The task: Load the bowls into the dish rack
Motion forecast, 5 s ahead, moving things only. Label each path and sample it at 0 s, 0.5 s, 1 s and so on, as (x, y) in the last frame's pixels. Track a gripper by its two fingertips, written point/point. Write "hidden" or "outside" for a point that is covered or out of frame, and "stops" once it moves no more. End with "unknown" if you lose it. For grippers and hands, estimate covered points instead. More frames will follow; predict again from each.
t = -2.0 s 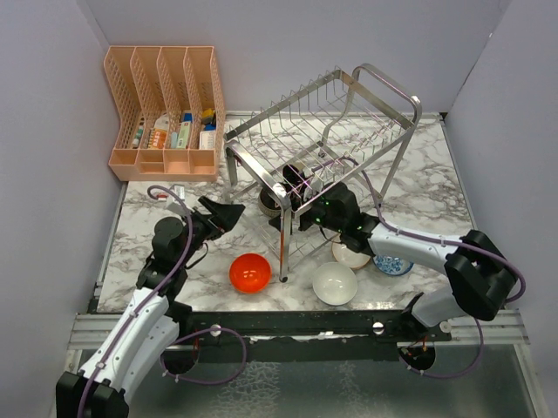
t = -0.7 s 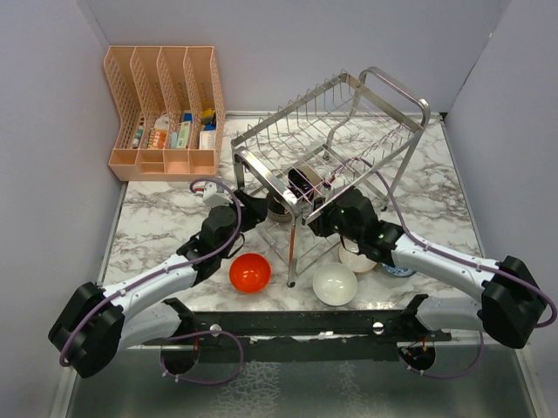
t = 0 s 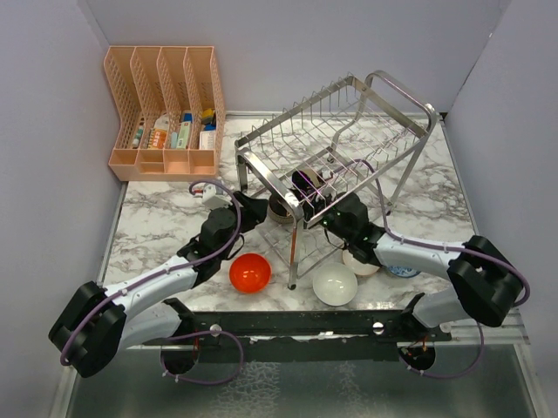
dark bowl with patterned rim: (284, 206) (284, 206) (284, 206) (285, 205) (285, 203) (285, 201) (286, 201) (289, 200) (291, 198) (297, 193) (297, 193)
tan bowl with black interior: (307, 183) (307, 183) (307, 183) (307, 183) (307, 183) (307, 183) (307, 182) (308, 181) (311, 179) (315, 175) (315, 174)
robot's left gripper: (252, 206)/(265, 200) (251, 209)/(264, 202) (254, 207)/(266, 201) (255, 210)/(268, 204) (258, 210)/(270, 204) (260, 211)/(272, 204) (266, 209)/(277, 202) (266, 205)/(279, 195) (269, 204)/(283, 191) stops
robot's right gripper: (289, 205)/(289, 205) (278, 196)/(278, 196) (286, 194)/(286, 194) (291, 190)/(291, 190) (290, 184)/(290, 184) (289, 184)/(289, 184) (291, 184)/(291, 184) (298, 183)/(298, 183) (301, 181)/(301, 181) (304, 181)/(305, 181) (309, 185)/(312, 185)

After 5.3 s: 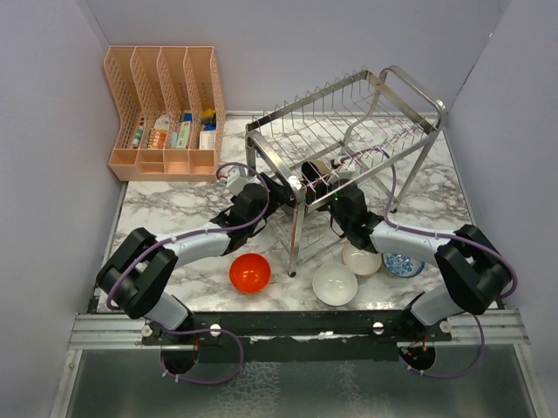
metal wire dish rack: (341, 158) (341, 158) (341, 158) (341, 158) (341, 158) (346, 155) (349, 154) (351, 153) (355, 152) stops
dark bowl with patterned rim: (297, 192) (297, 192) (297, 192) (297, 192) (297, 192) (303, 189) (305, 187) (307, 187) (309, 186) stops
tan bowl with black interior: (316, 174) (316, 174) (316, 174) (316, 174) (317, 173) (322, 171) (323, 170) (325, 169) (328, 167) stops
robot's left gripper: (269, 202)/(287, 189) (270, 201)/(287, 189) (270, 201)/(288, 189) (269, 201)/(288, 189) (269, 200)/(288, 188) (275, 196)/(293, 183) (278, 194)/(297, 181) (282, 199)/(301, 187) (297, 215)/(320, 207) (292, 213)/(315, 208) (298, 213)/(321, 212)
robot's right gripper: (311, 187)/(313, 187) (306, 188)/(309, 188) (310, 180)/(312, 180) (311, 178)/(313, 178) (315, 175)/(317, 175) (318, 173)/(320, 173) (321, 172)/(322, 173) (321, 172)/(323, 172) (324, 172)/(326, 172) stops

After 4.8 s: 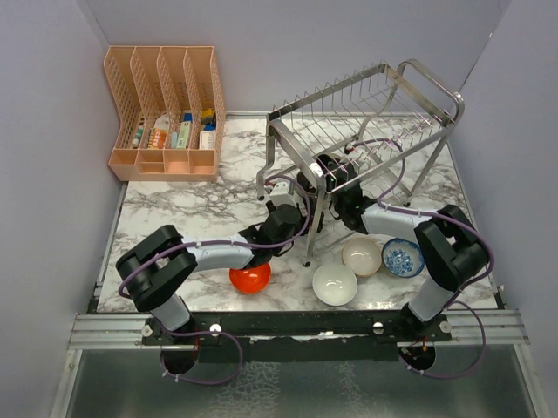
metal wire dish rack: (357, 151) (357, 151) (357, 151) (357, 151) (357, 151) (357, 151) (357, 151) (357, 152) (357, 154) (357, 156) (345, 157)
dark bowl with patterned rim: (311, 183) (310, 184) (310, 186) (313, 192) (313, 192) (313, 192) (313, 192) (313, 194) (310, 195) (306, 194) (291, 192)
tan bowl with black interior: (330, 166) (330, 166) (330, 166) (330, 166) (330, 166) (330, 166) (330, 166) (330, 168) (329, 170) (329, 172) (318, 172)
robot's left gripper: (298, 215)/(321, 213) (292, 213)/(312, 213) (247, 203)/(267, 198) (216, 197)/(232, 188) (234, 141)/(249, 135) (264, 134)/(276, 134) (282, 146)/(287, 148) (287, 155)/(287, 156) (287, 165)/(287, 165) (278, 170)/(277, 169) (268, 168)/(270, 169)
robot's right gripper: (325, 173)/(327, 173) (326, 173)/(327, 173) (326, 173)/(327, 173) (327, 179)/(329, 179) (325, 179)/(328, 179) (324, 182)/(327, 182) (334, 198)/(337, 198) (347, 212)/(351, 212) (342, 209)/(345, 209) (323, 205)/(325, 205) (309, 202)/(311, 202)

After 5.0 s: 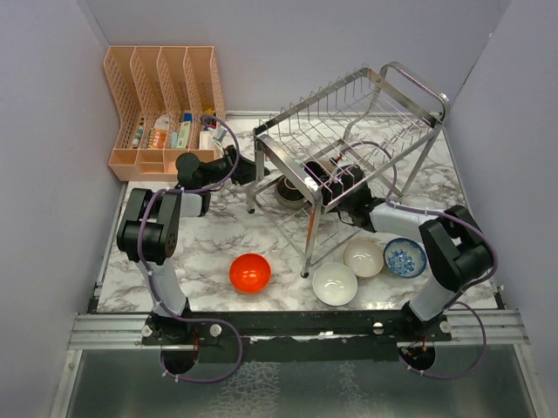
robot's right gripper: (309, 202)/(311, 202) (309, 203)/(315, 203) (303, 213)/(320, 213) (292, 204)/(309, 210) (284, 205)/(300, 215) (285, 194)/(302, 209) (291, 195)/(309, 209) (289, 189)/(307, 201) stops

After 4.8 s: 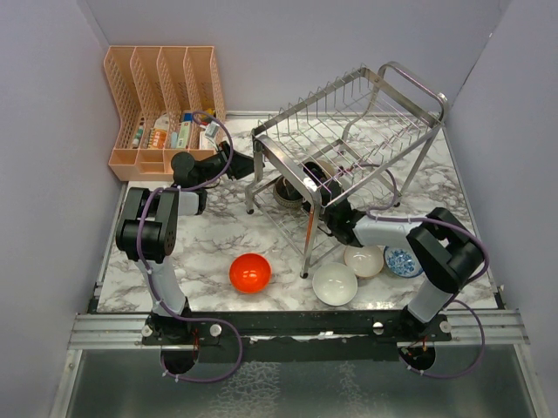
robot's right gripper: (288, 186)/(306, 200) (286, 188)/(303, 202) (286, 186)/(301, 201) (282, 187)/(298, 205) (281, 190)/(297, 208) (277, 190)/(293, 210) (279, 188)/(293, 210) (284, 185)/(298, 207) (290, 181)/(306, 201) (288, 181)/(303, 203) (288, 186)/(306, 207)

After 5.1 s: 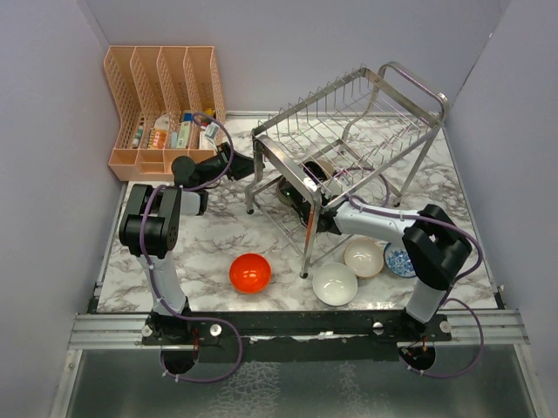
dark bowl with patterned rim: (292, 190) (292, 190) (293, 189) (294, 189) (293, 191) (293, 191) (277, 198) stops
robot's right gripper: (289, 186)/(307, 207) (288, 184)/(306, 204) (292, 185)/(307, 202) (294, 177)/(307, 193) (295, 174)/(309, 190) (293, 174)/(310, 188) (279, 181)/(297, 192) (284, 180)/(306, 194) (276, 186)/(299, 197) (274, 184)/(297, 196) (277, 187)/(301, 196)

